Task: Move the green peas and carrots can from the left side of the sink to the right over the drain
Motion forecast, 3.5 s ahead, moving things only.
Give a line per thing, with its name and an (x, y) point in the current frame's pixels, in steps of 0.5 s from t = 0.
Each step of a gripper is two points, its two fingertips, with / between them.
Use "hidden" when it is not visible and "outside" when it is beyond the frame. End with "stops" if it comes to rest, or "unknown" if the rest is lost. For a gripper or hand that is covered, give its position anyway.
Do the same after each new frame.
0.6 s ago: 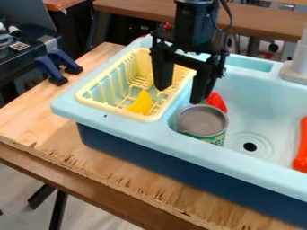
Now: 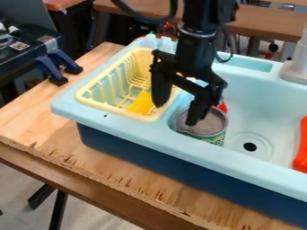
green peas and carrots can: (201, 133) (201, 133) (201, 133) (203, 132) (211, 129) (239, 127) (258, 132) (258, 132)
black robot gripper: (159, 106)/(190, 125) (165, 109)/(195, 131) (171, 112)/(200, 137) (180, 110)/(212, 129) (188, 108)/(220, 121) (220, 109)/(257, 121) (240, 104)/(278, 110) (228, 94)/(264, 97)

